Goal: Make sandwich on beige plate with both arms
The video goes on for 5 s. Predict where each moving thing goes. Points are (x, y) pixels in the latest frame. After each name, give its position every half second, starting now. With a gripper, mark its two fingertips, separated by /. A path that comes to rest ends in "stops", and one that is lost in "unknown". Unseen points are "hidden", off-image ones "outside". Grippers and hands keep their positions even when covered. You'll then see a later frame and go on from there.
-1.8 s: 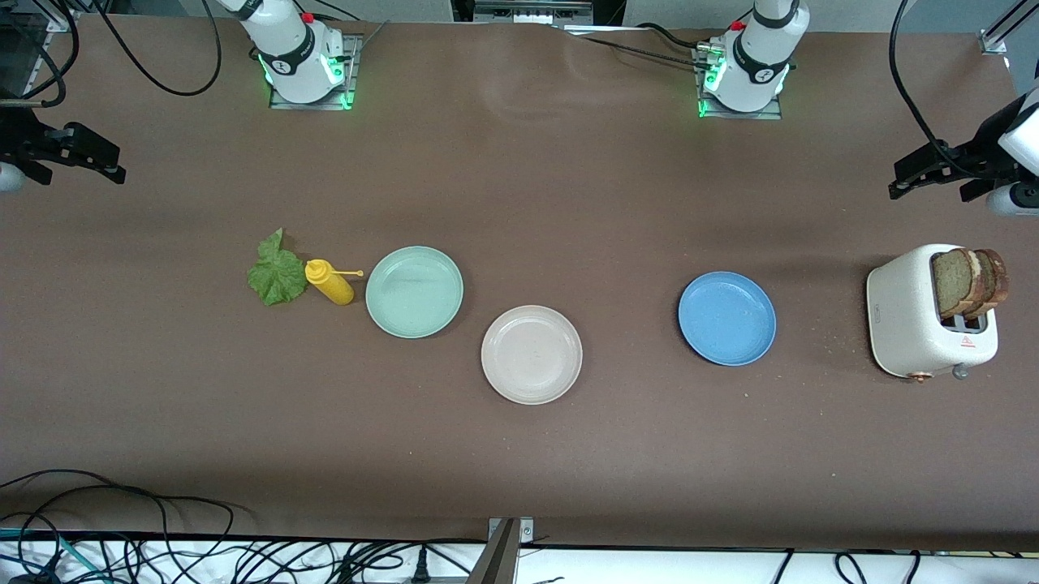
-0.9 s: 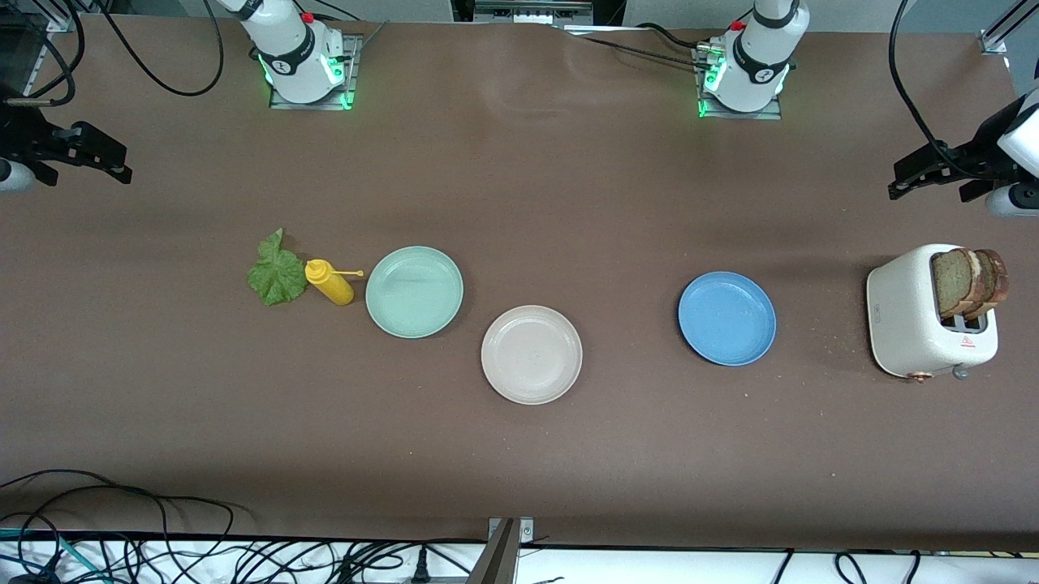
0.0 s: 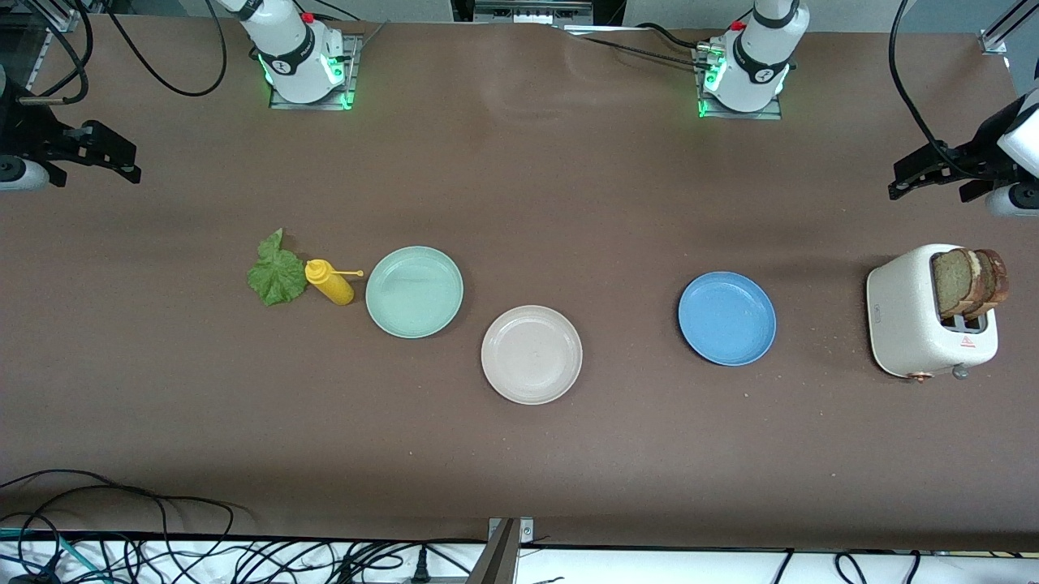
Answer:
robot's left gripper: (892, 192)/(958, 195) (892, 192)/(958, 195) (892, 192)/(958, 195) (892, 192)/(958, 195) (892, 192)/(958, 195) (891, 194)/(956, 196) (890, 194)/(956, 197) (890, 194)/(956, 197) (890, 194)/(956, 197) (890, 195)/(956, 197) (898, 225)/(958, 222)

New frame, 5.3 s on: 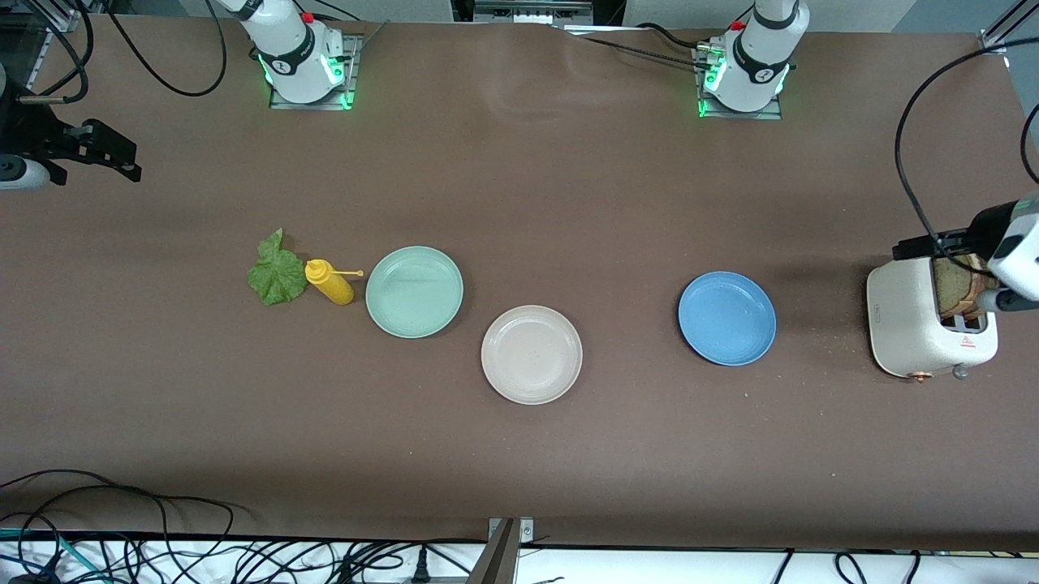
light brown bread slice: (953, 284) (953, 284) (953, 284) (953, 284) (953, 284) (953, 284) (953, 284) (952, 284) (955, 283) (939, 288) (821, 297)
robot's left gripper: (894, 253)/(950, 247) (912, 278)/(965, 277) (929, 271)/(985, 277) (954, 266)/(1010, 269) (945, 267)/(999, 269) (944, 266)/(998, 269) (919, 274)/(971, 275) (929, 269)/(958, 271) (950, 266)/(958, 267) (972, 263)/(977, 264) (834, 282)/(837, 284)

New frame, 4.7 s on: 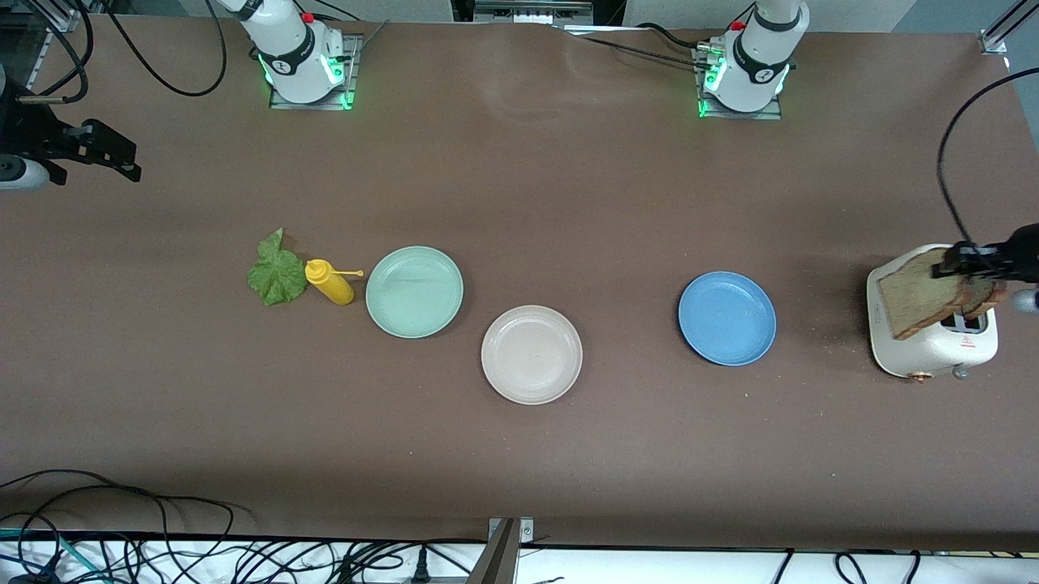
light brown bread slice: (922, 294) (730, 299) (618, 309) (558, 326) (537, 338) (529, 341) (532, 351) (541, 363) stops
robot's left gripper: (930, 272)/(935, 273) (733, 280)/(736, 281) (624, 297)/(625, 298) (563, 313)/(565, 314) (549, 321)/(551, 322) (537, 323)/(539, 324) (537, 331)/(549, 337) (557, 351)/(583, 363) (608, 337)/(645, 342) (728, 325)/(773, 320) (852, 310)/(905, 298)
robot's right gripper: (66, 178)/(134, 175) (66, 178)/(135, 176) (65, 178)/(134, 175) (65, 177)/(133, 175) (65, 177)/(133, 175) (65, 177)/(133, 175) (65, 177)/(133, 175) (70, 180)/(137, 177) (117, 219)/(178, 216) (188, 260)/(238, 256) (237, 257)/(280, 253)

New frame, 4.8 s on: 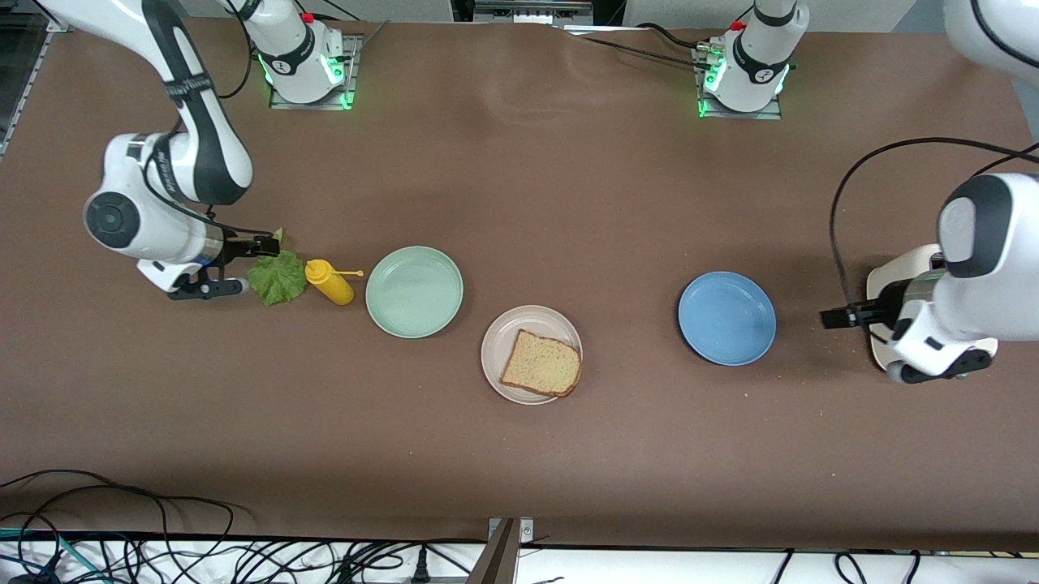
green lettuce leaf: (276, 271) (277, 268) (277, 266) (257, 265) (237, 265) (267, 265) (378, 290) (456, 319) (499, 350) (502, 384) (502, 386)
robot's left gripper: (821, 316)/(871, 306) (898, 306)/(958, 293) (983, 288)/outside (981, 287)/outside stops
robot's right gripper: (226, 257)/(270, 253) (249, 255)/(289, 252) (270, 255)/(284, 254) (262, 253)/(266, 253) (235, 251)/(239, 250) (273, 250)/(277, 249) (396, 278)/(400, 279) (481, 321)/(484, 321) (504, 336)/(511, 336) (505, 337)/(538, 335) (478, 330)/(522, 325)

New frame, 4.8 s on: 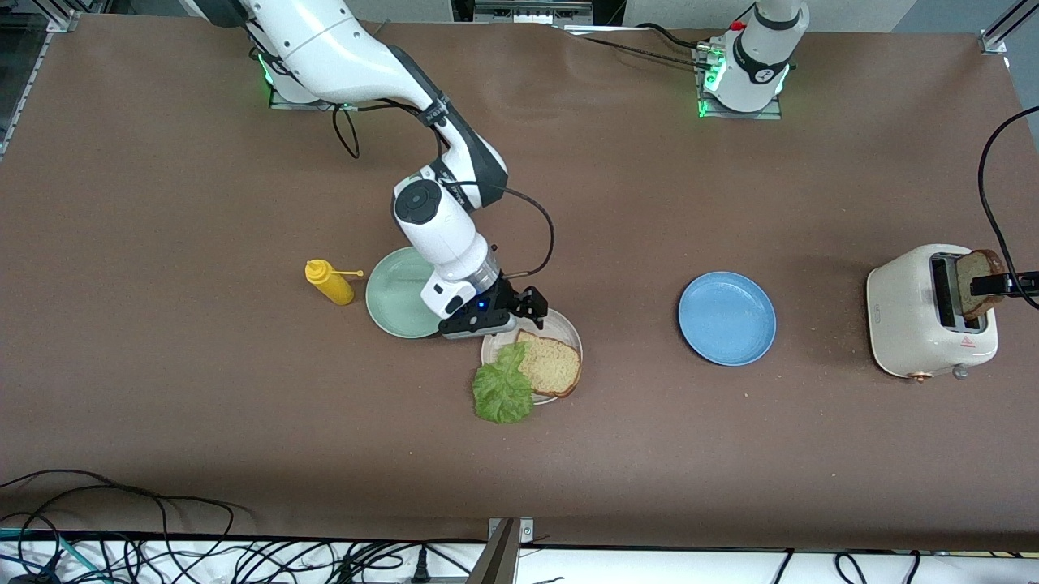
robot's left gripper: (974, 288)/(1037, 288) (973, 288)/(1037, 288) (972, 284)/(1033, 282) (964, 279)/(1022, 278) (960, 270)/(1018, 269) (981, 258)/(1037, 260) (1010, 248)/outside (1006, 250)/outside (1001, 254)/outside stops
robot's right gripper: (494, 333)/(538, 327) (436, 318)/(484, 316) (339, 286)/(389, 280) (225, 258)/(272, 242) (226, 265)/(251, 231) (248, 296)/(260, 253) (291, 301)/(294, 258) (309, 302)/(309, 258) (328, 306)/(327, 263) (339, 294)/(337, 271) (336, 289)/(335, 283)

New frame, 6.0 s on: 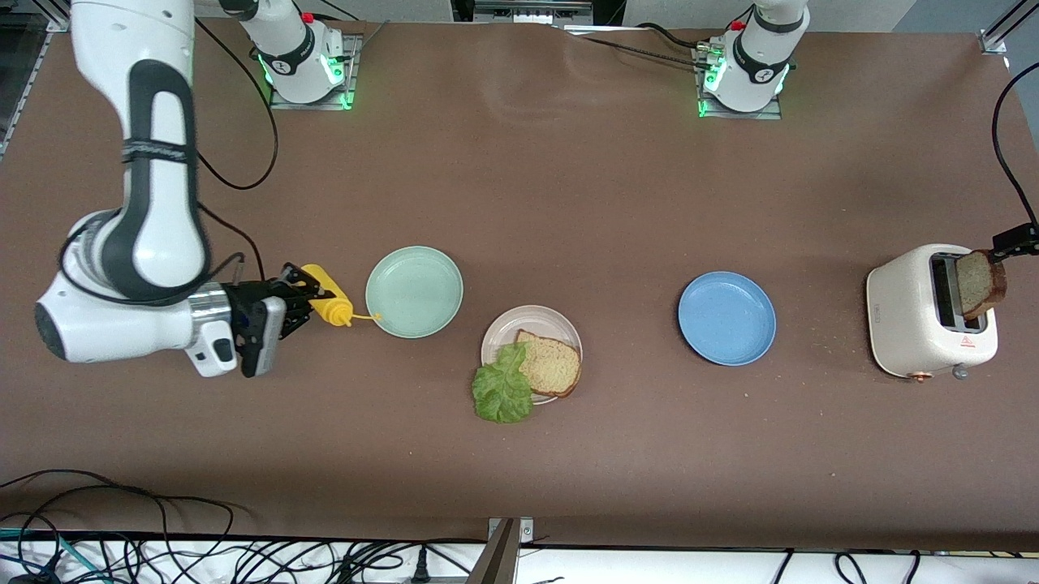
dark-crusted bread slice: (979, 284) (979, 284) (979, 284) (978, 284) (980, 284) (986, 286) (930, 288) (874, 289) (800, 301) (708, 322) (616, 343)
yellow mustard bottle: (326, 295) (384, 294) hidden (417, 305) (417, 309) (401, 314) (360, 309) (318, 304) (299, 300) (304, 298) (308, 295)
robot's left gripper: (992, 258)/outside (969, 263)/(1026, 269) (957, 261)/(1010, 267) (961, 262)/(988, 264) (972, 263)/(977, 264) (1000, 259)/(1005, 259) (990, 257)/(995, 258) (911, 256)/(914, 257) (799, 270)/(801, 272) (718, 288)/(720, 290) (632, 316)/(633, 317)
robot's right gripper: (332, 297)/(333, 294) (389, 296)/(391, 294) (411, 300)/(412, 298) (435, 309)/(436, 306) (421, 318)/(422, 315) (391, 319)/(392, 316) (370, 311)/(371, 308) (315, 307)/(315, 303) (300, 300)/(299, 297) (302, 297)/(301, 294) (312, 295)/(311, 292)

